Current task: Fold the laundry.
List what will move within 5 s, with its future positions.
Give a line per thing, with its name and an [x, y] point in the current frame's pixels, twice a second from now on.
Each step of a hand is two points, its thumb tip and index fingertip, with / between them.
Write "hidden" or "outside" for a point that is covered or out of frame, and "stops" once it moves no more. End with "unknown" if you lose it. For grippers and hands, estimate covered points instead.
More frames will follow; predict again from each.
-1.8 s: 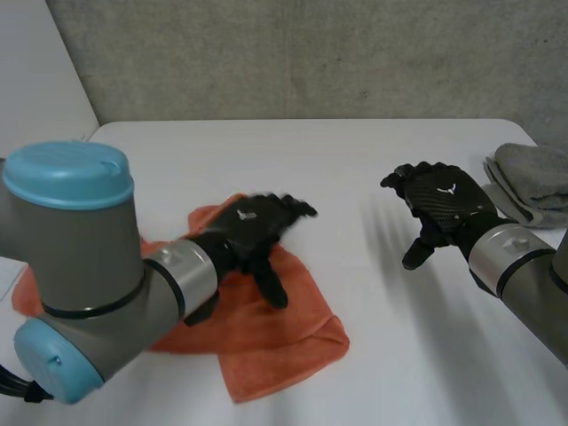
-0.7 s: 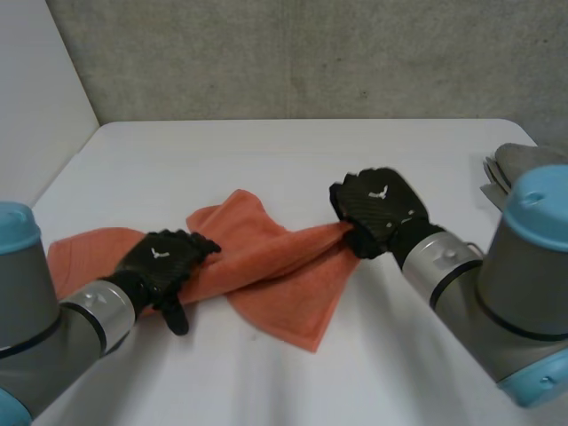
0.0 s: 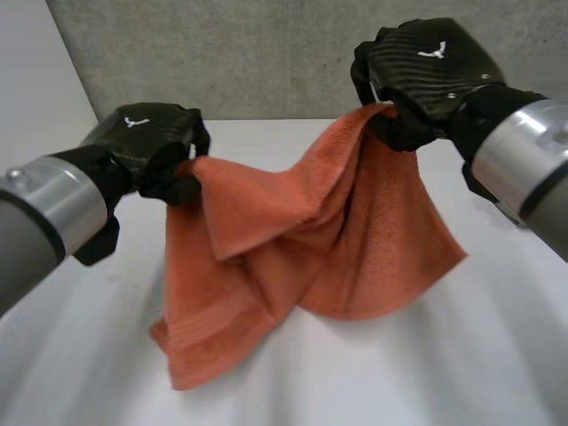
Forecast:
orange towel: [295, 241] [283, 265] [273, 284] [280, 281] [285, 279] [271, 285] [263, 274] [284, 267] [302, 268] [287, 148] [288, 236]
left robot hand: [195, 190]/[203, 154] [206, 235]/[214, 183] [216, 270]/[220, 212] [206, 258]/[206, 226] [189, 237]/[194, 218] [190, 193]/[195, 171] [182, 167]/[187, 141] [178, 198]/[184, 174] [196, 213]/[205, 190] [165, 149]/[174, 120] [176, 289]/[185, 263]
right robot hand: [373, 124]/[367, 103] [371, 198]/[356, 153] [365, 270]/[342, 206] [370, 268]/[349, 223] [392, 240]/[367, 207] [399, 272]/[351, 196] [360, 289]/[344, 231] [392, 240]/[381, 209] [426, 211]/[411, 195] [427, 148]/[414, 126] [400, 293]/[388, 277]

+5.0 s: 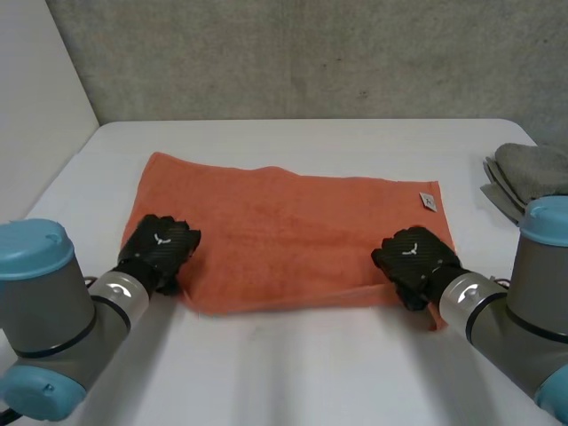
orange towel: [288, 236] [290, 234] [292, 232] [292, 234] [290, 238] [289, 243] [286, 233] [287, 227] [288, 219] [226, 181] [191, 170]
left robot hand: [176, 289]/[185, 263] [164, 292]/[174, 255] [152, 295]/[162, 247] [141, 286]/[151, 240] [132, 270]/[140, 234] [122, 253]/[129, 228] [108, 239]/[115, 216] [95, 235]/[103, 211] [95, 189]/[105, 166] [93, 93]/[100, 62] [91, 55]/[104, 21]
right robot hand: [400, 293]/[388, 277] [408, 279]/[398, 262] [415, 266]/[409, 248] [425, 267]/[418, 248] [436, 279]/[427, 257] [448, 291]/[436, 266] [472, 260]/[461, 238] [501, 230]/[490, 212] [504, 183]/[484, 154] [462, 144]/[442, 86] [364, 200]/[341, 133]

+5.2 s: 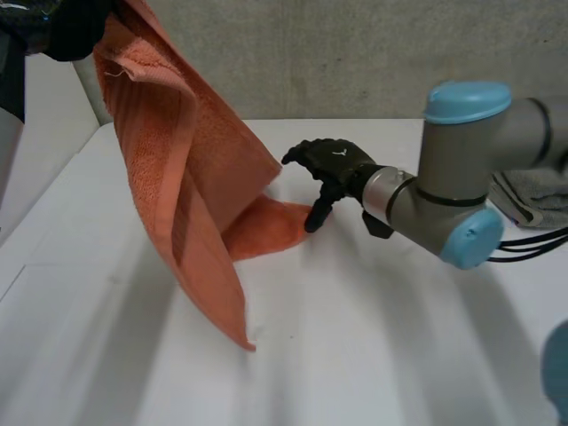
orange towel: [191, 169] [181, 169] [170, 169] [186, 151] [284, 280] [275, 277] [265, 273] [255, 267] [266, 185] [283, 155] [232, 76]
left robot hand: [93, 43]/[110, 11] [75, 35]/[92, 7] [57, 27]/[75, 2] [51, 51]/[62, 16] [149, 199]/[160, 169] [122, 193]/[131, 163] [108, 188]/[116, 158] [91, 181]/[99, 152] [60, 145]/[64, 113] [102, 92]/[112, 62] [80, 30]/[91, 23]
right robot hand: [309, 229]/[283, 162] [305, 201]/[285, 154] [301, 173]/[288, 145] [382, 131]/[368, 109] [410, 294]/[377, 241] [415, 378]/[387, 320] [410, 377]/[386, 323] [409, 356]/[397, 319] [520, 137]/[506, 110] [476, 75]/[466, 50] [466, 51]/[447, 37]

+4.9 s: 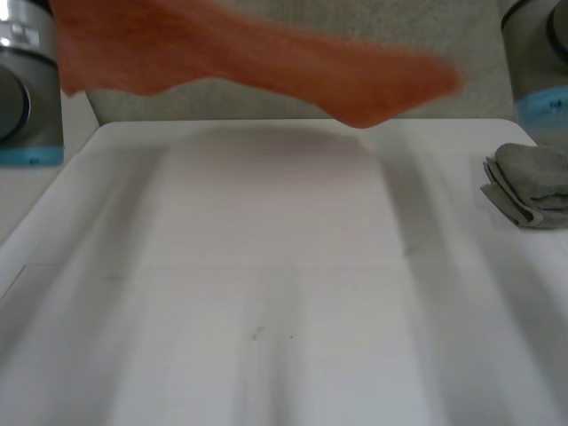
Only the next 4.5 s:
orange towel: [235, 53] [217, 169] [213, 160] [188, 171] [206, 190] [290, 220] [274, 101] [284, 191] [286, 219] [284, 216]
left robot hand: [67, 0]/[78, 0] [133, 149]/[142, 115] [146, 40]/[162, 2] [99, 15]/[122, 1] [88, 41]/[111, 35] [130, 144]/[143, 123] [80, 65]/[87, 35] [117, 214]/[128, 186] [118, 264]/[128, 240] [105, 272]/[114, 248]
right robot hand: [484, 0]/[466, 0] [395, 256]/[373, 186] [287, 256]/[288, 181] [348, 205]/[346, 168] [404, 170]/[397, 152] [453, 157]/[438, 134] [478, 58]/[469, 33] [453, 228]/[446, 211] [453, 270]/[445, 256] [459, 264]/[451, 249]

